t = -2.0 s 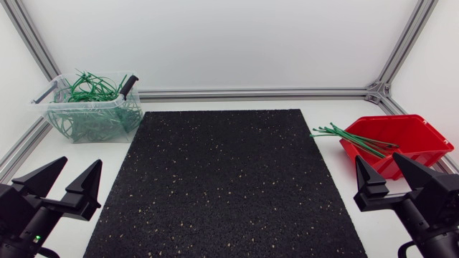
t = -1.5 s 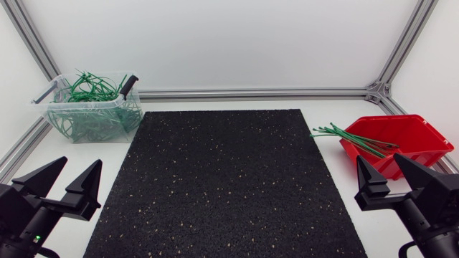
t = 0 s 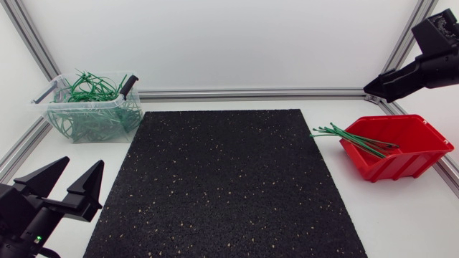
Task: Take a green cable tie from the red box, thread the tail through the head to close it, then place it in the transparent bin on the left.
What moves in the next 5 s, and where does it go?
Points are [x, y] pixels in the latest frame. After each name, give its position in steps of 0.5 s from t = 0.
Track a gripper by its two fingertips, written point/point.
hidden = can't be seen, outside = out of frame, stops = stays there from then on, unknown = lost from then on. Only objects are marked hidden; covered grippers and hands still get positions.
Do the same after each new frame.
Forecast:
green cable tie: [358, 143] [358, 143] [358, 143] [358, 143] [358, 143] [358, 144] [361, 150] [364, 161] stops
robot's right gripper: [360, 92]/[391, 78] [346, 126]/[360, 107] [348, 149]/[350, 125] [336, 150]/[336, 127] [330, 142]/[330, 128] [329, 139]/[329, 131] [338, 146]/[338, 144] [348, 166]/[346, 153] [360, 174]/[358, 145] [358, 175]/[356, 155] [354, 173]/[353, 162]

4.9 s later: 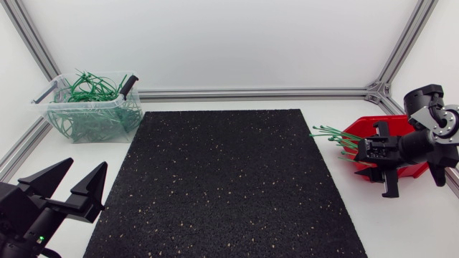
green cable tie: [366, 163] [372, 161] [374, 157] [359, 140] [344, 124] [315, 140] [284, 165] [263, 168] [251, 173] [252, 163] hidden
robot's right gripper: [354, 175]/[353, 162] [353, 170]/[353, 167] [362, 151]/[362, 151] [370, 97]/[370, 97] [332, 85]/[332, 85] [283, 120]/[283, 120] [250, 153]/[250, 153] [238, 122]/[238, 122] [232, 122]/[232, 122] [236, 124]/[236, 124] [263, 120]/[263, 120]

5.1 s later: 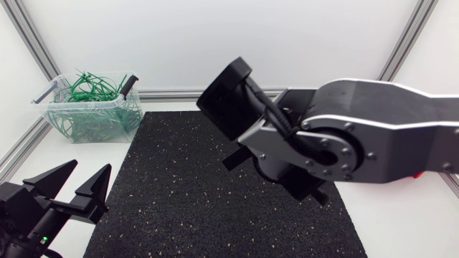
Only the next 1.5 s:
robot's right gripper: [262, 128]/[262, 128] [245, 157]/[245, 157] [225, 173]/[226, 172] [217, 190]/[225, 183]

